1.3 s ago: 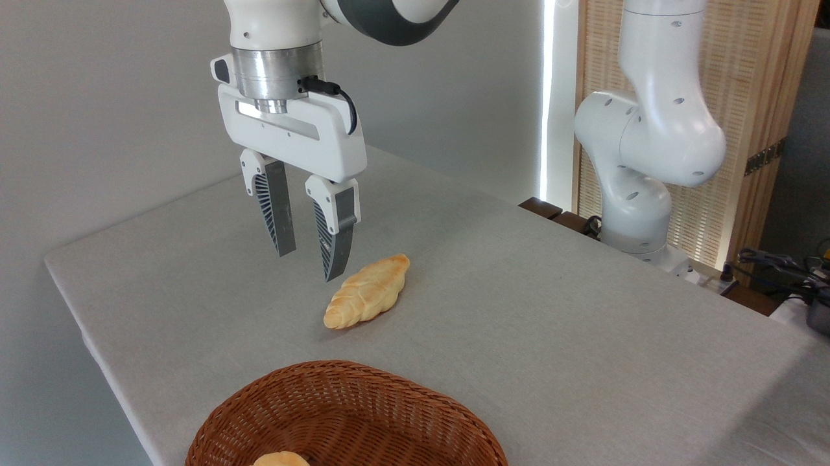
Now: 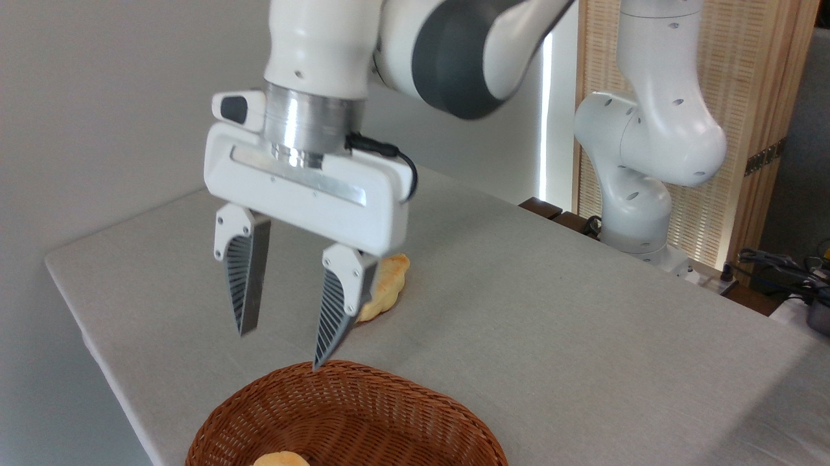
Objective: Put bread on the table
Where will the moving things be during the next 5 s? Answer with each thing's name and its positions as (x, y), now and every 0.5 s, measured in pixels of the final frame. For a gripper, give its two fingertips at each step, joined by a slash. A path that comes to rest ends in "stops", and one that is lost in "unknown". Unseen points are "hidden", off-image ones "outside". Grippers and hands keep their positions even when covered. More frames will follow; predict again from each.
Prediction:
round layered bread: (279, 465) (279, 465) (279, 465) (276, 465) (266, 455) (282, 366) (317, 315) (350, 319) (383, 324) (389, 325) (389, 325)
robot gripper: (245, 334)/(316, 369) (245, 452)/(327, 465) (237, 465)/(315, 465) (238, 465)/(307, 465) (234, 451)/(288, 465) (257, 357)/(298, 377) (284, 288)/(321, 308) (300, 267)/(338, 291) (316, 246)/(355, 274) stops

